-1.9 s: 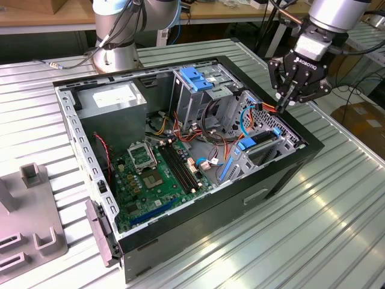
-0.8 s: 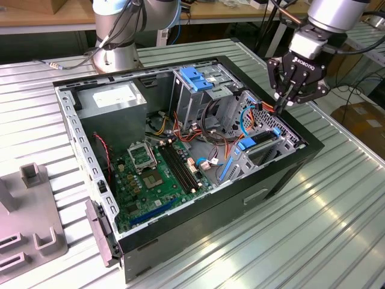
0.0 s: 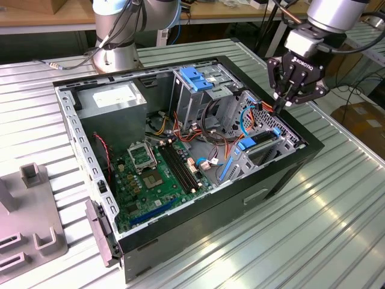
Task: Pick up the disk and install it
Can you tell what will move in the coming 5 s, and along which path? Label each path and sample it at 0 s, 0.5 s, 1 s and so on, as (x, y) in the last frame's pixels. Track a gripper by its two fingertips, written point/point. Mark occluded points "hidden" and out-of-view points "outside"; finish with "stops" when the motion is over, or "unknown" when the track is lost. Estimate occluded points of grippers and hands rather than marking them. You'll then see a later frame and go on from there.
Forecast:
gripper: (277, 108)/(280, 110) (277, 108)/(279, 110) (277, 108)/(279, 110) (276, 108)/(279, 110) (276, 108)/(279, 110) (276, 108)/(279, 110) (276, 108)/(278, 110) (276, 108)/(278, 110) (274, 109)/(276, 111) (272, 111)/(273, 113) (271, 114)/(273, 116)

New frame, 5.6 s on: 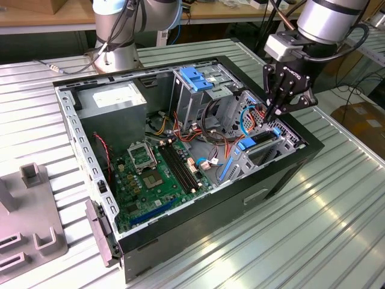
SATA power cable with coloured wires: (259, 116) (258, 117) (258, 118) (257, 120) stops
gripper: (270, 116)/(272, 118) (269, 118)/(271, 120) (270, 121)/(272, 123) (269, 124)/(271, 126) (270, 125)/(272, 127) (269, 126)/(271, 128) (269, 127)/(271, 129) (268, 128)/(270, 130) (267, 129)/(269, 131) (267, 127)/(271, 131) (268, 125)/(272, 129)

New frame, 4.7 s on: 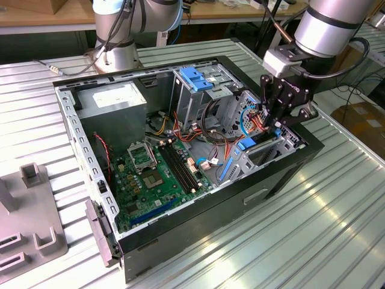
gripper: (268, 125)/(272, 130) (268, 125)/(273, 129) (270, 127)/(271, 127) (270, 127)/(270, 127) (270, 127)/(270, 127) (270, 127)/(270, 127) (271, 125)/(271, 125) (274, 121)/(274, 121) (277, 115)/(277, 115) (276, 115)/(276, 115) (272, 114)/(272, 114)

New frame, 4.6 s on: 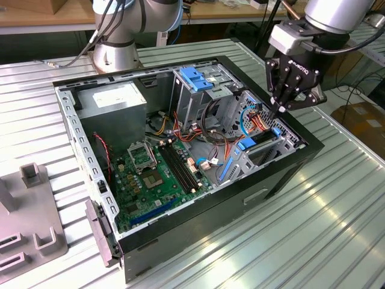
gripper: (275, 115)/(275, 115) (272, 113)/(272, 113) (269, 107)/(269, 107) (266, 104)/(266, 104) (267, 105)/(267, 105) (267, 105)/(267, 105) (266, 104)/(266, 104) (262, 101)/(262, 101) (257, 95)/(258, 97) (252, 91)/(258, 96) (252, 91)/(258, 96)

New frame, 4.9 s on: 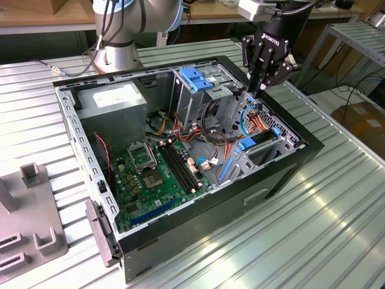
gripper: (252, 91)/(258, 96) (255, 94)/(262, 99) (256, 98)/(263, 103) (256, 101)/(263, 105) (258, 105)/(262, 108) (259, 108)/(261, 110) (257, 109)/(259, 111) (259, 114)/(261, 115) (263, 119)/(265, 121) stops

